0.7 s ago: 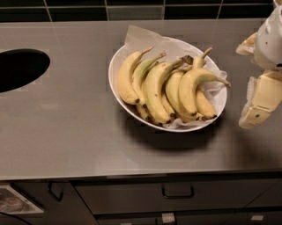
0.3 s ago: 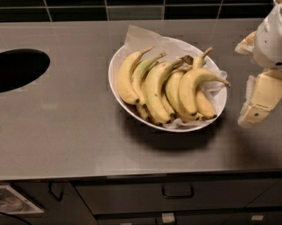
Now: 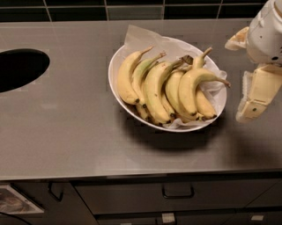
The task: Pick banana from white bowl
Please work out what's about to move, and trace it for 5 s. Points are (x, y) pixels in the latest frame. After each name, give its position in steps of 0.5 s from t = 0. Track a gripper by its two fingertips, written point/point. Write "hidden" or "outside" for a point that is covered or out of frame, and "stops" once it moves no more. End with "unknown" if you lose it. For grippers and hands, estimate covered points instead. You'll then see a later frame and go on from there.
robot gripper: (226, 47)/(239, 120) (216, 41)/(240, 113) (210, 38)/(241, 110) (207, 38)/(244, 110) (203, 37)/(246, 110) (197, 42)/(243, 111) (191, 49)/(234, 110) (188, 61)/(222, 107) (188, 68)/(215, 102) (188, 69)/(212, 99) (187, 67)/(211, 96)

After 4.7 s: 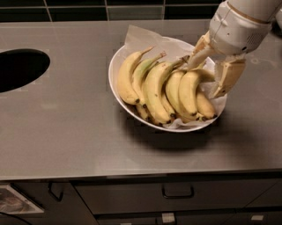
yellow banana: (197, 85) (197, 85) (197, 85) (197, 85) (197, 85) (197, 85) (197, 85) (197, 86) (197, 87) (199, 80) (202, 75)
robot gripper: (188, 69)/(211, 97) (187, 66)/(211, 95) (186, 63)/(210, 93) (185, 62)/(208, 92) (184, 64)/(207, 92) (183, 67)/(205, 93) (183, 68)/(204, 94) (185, 72)/(198, 90) (188, 73)/(197, 89) (191, 65)/(200, 83) (194, 59)/(206, 79)

